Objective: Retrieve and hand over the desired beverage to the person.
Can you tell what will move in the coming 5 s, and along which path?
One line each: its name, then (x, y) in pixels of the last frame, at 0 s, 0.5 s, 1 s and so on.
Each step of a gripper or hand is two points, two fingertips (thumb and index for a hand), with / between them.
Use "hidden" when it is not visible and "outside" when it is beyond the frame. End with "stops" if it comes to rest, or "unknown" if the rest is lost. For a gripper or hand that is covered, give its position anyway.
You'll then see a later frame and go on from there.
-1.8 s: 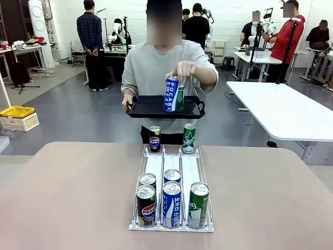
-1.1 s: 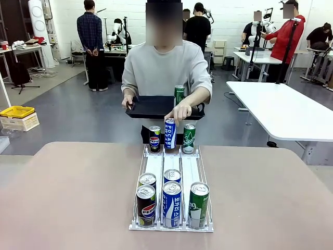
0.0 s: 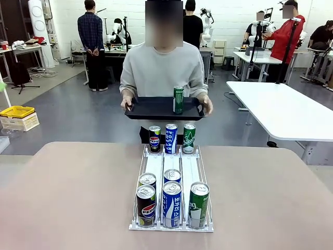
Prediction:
black serving tray: (164, 109) (166, 109) (168, 108) (170, 106) (171, 105) (171, 104) (171, 104) hidden hidden hidden hidden
green soda can: (178, 100) (180, 100) (182, 99) (185, 97) (186, 96) (187, 95) hidden hidden hidden hidden hidden
hand on the left: (131, 105)/(126, 110) (132, 105)/(128, 110) (133, 104)/(129, 109) (135, 101)/(131, 107) (136, 100)/(132, 106) (136, 99)/(132, 106) outside outside outside outside outside
hand on the right: (201, 103)/(207, 114) (202, 102)/(206, 112) (203, 100)/(206, 110) (206, 97)/(208, 108) (207, 96)/(209, 106) (207, 96)/(210, 106) (208, 96)/(211, 107) outside outside outside outside
robot's left gripper: (3, 90)/outside (111, 113)/(92, 107) (168, 145)/(135, 139) (183, 141)/(150, 140) (183, 143)/(149, 141) (192, 151)/(157, 153) (196, 166)/(162, 170) (200, 173)/(167, 176) stops

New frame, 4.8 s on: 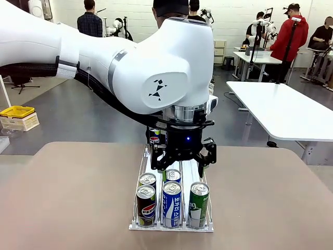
robot's left gripper: (200, 174)/(166, 178) (190, 176)/(157, 176) (186, 188)/(154, 186) (187, 189)/(155, 188) (186, 189)/(155, 188) (186, 187)/(155, 186) (186, 190)/(156, 189) (186, 190)/(156, 189) (188, 190)/(158, 190) (189, 193)/(159, 193) (189, 194)/(159, 194)

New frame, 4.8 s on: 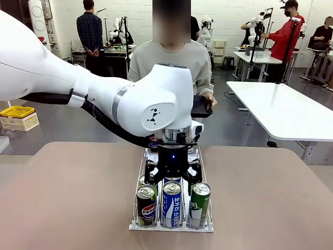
blue Pocari Sweat can: (172, 205) (172, 205) (173, 205) (172, 200) (175, 168) (162, 126) (155, 104) (155, 102) (155, 102) (152, 97) (142, 84)
blue Pocari Sweat can: (172, 191) (172, 191) (172, 191) (172, 191) (172, 202) (172, 205) stops
black serving tray: (171, 106) (171, 106) (171, 106) (172, 105) (172, 105) (171, 104) (172, 102) (173, 110) (174, 123) (174, 127) (173, 127)
green soda can: hidden hidden hidden hidden hidden (186, 94) (187, 92) (191, 98) (194, 111) (194, 115) (193, 115)
hand on the left: outside outside outside outside (135, 98)/(131, 105) (134, 97)/(130, 104) (132, 94)/(128, 103) (128, 99)/(125, 110) (123, 111)/(124, 124) (121, 116)/(123, 128) (120, 115)/(122, 128)
hand on the right: (207, 97)/(210, 108) (207, 97)/(210, 108) (207, 97)/(210, 107) (207, 96)/(211, 107) (208, 96)/(211, 106) (209, 95)/(211, 105) (212, 93)/(214, 103) (219, 100)/(220, 111) (224, 114)/(224, 126) (225, 118)/(225, 130) (225, 117)/(224, 130)
robot's left gripper: (189, 193)/(158, 193) (185, 197)/(162, 197) (182, 198)/(167, 198) (182, 197)/(164, 196) (187, 160)/(164, 160) (174, 110)/(150, 111) (164, 87)/(141, 88) (167, 90)/(145, 91) (167, 90)/(144, 90) (167, 90)/(144, 91) (147, 68)/(129, 68)

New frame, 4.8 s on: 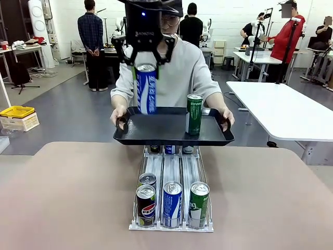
blue Pocari Sweat can: (146, 89) (137, 77) (142, 79) (146, 82) (148, 94) (150, 104) (151, 107) (151, 109) (152, 113) (152, 117) (157, 109)
black serving tray: (173, 127) (173, 127) (174, 127) (175, 126) (175, 125) (175, 125) (175, 124) (175, 124) (175, 125) (175, 128) (179, 119)
green soda can: (194, 115) (193, 115) (194, 114) (196, 114) (196, 114) (196, 113) (196, 112) (196, 111) (195, 113) (195, 116) (198, 108)
hand on the left: (121, 116)/(122, 128) (119, 115)/(121, 128) (121, 114)/(122, 127) (122, 113)/(124, 126) (122, 113)/(124, 126) (122, 112)/(123, 125) (122, 112)/(124, 125) (122, 111)/(124, 124) (123, 113)/(125, 126) (124, 116)/(125, 129) (127, 109)/(129, 121)
hand on the right: (225, 117)/(224, 130) (224, 117)/(224, 130) (226, 117)/(225, 130) (228, 117)/(227, 130) (228, 117)/(227, 129) (227, 116)/(226, 129) (227, 116)/(227, 128) (228, 115)/(227, 127) (227, 117)/(226, 129) (226, 119)/(226, 131) (228, 110)/(227, 122)
robot's left gripper: (158, 80)/(138, 81) (146, 67)/(128, 68) (157, 70)/(139, 72) (156, 72)/(138, 73) (156, 84)/(139, 84) (158, 96)/(142, 96) (159, 98)/(143, 98) (159, 100)/(143, 100) (163, 99)/(141, 99) (165, 98)/(138, 98) (162, 89)/(135, 88)

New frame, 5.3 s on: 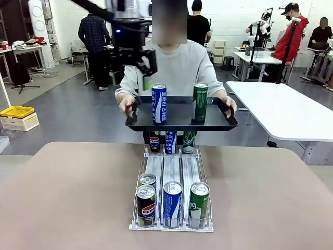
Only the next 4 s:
blue Pocari Sweat can: (159, 104) (186, 90) (218, 84) (237, 86) (252, 92) (272, 98) (290, 106) (298, 110) (298, 110)
black serving tray: (181, 115) (201, 100) (220, 94) (230, 93) (242, 97) (261, 102) (279, 110) (286, 114) (286, 114)
green soda can: (200, 103) (218, 86) (235, 79) (242, 80) (248, 85) (260, 91) (276, 98) (283, 101) (284, 101)
hand on the left: (129, 105)/(131, 116) (154, 94)/(155, 106) (191, 92)/(193, 103) (220, 95)/(221, 104) (246, 101)/(244, 109) (272, 109)/(270, 116) (294, 119)/(294, 125) (302, 122)/(302, 128) (301, 122)/(302, 127)
hand on the right: (228, 105)/(228, 116) (234, 88)/(237, 98) (237, 81)/(243, 87) (232, 79)/(237, 84) (238, 84)/(241, 87) (248, 90)/(250, 94) (262, 97)/(262, 101) (269, 99)/(268, 103) (270, 99)/(267, 103)
robot's left gripper: (145, 90)/(119, 86) (93, 108)/(72, 103) (73, 122)/(53, 118) (76, 122)/(56, 117) (66, 122)/(49, 116) outside outside outside outside

